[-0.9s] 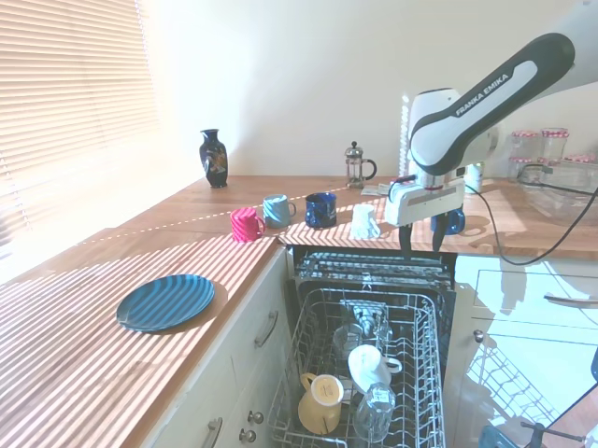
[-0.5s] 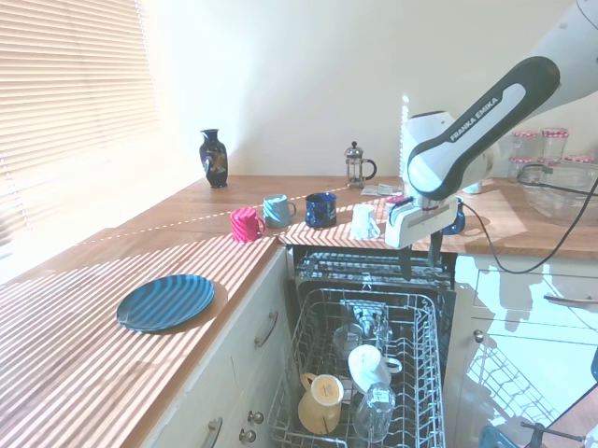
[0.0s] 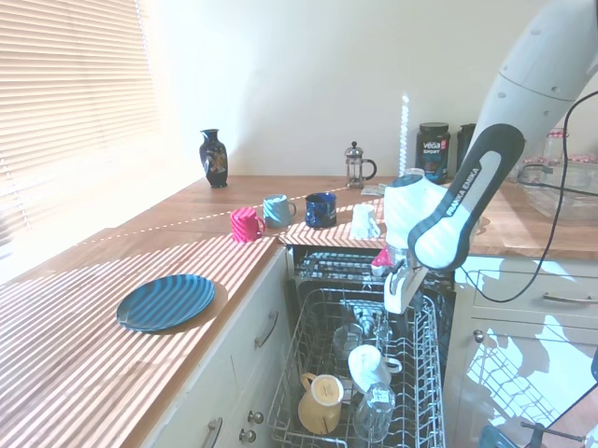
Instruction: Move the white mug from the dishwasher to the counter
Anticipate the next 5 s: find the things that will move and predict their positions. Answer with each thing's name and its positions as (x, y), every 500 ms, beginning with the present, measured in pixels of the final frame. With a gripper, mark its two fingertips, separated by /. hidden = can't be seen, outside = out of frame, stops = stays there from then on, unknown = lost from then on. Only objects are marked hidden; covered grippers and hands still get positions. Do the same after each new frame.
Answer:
white mug: (371, 369) (371, 369) (371, 369) (369, 367) (366, 364) (364, 365) (360, 359) (355, 345) (350, 332) (341, 303) (316, 259)
robot gripper: (403, 337)/(411, 319) (393, 357)/(396, 337) (385, 376)/(382, 354) (381, 379)/(379, 359) (378, 378)/(378, 360) (379, 374)/(380, 362) (376, 365)/(378, 357) (371, 354)/(373, 345) (366, 342)/(368, 334) (363, 315)/(365, 307) (340, 275)/(344, 267)

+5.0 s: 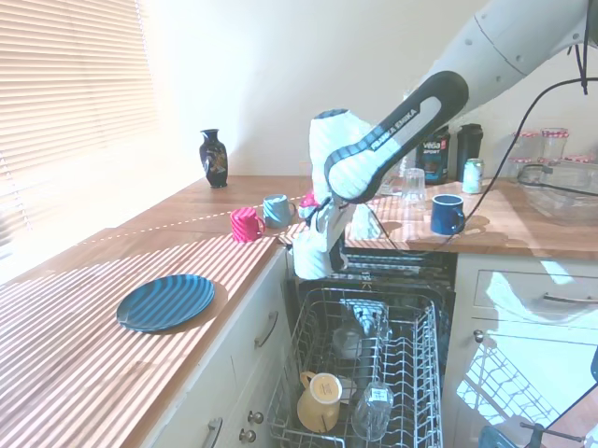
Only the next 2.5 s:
white mug: (314, 255) (347, 234) (388, 229) (404, 222) (401, 216) (400, 216)
robot gripper: (337, 271)/(342, 263) (368, 251)/(372, 244) (406, 247)/(412, 239) (421, 239)/(426, 233) (417, 231)/(421, 226) (415, 231)/(420, 225)

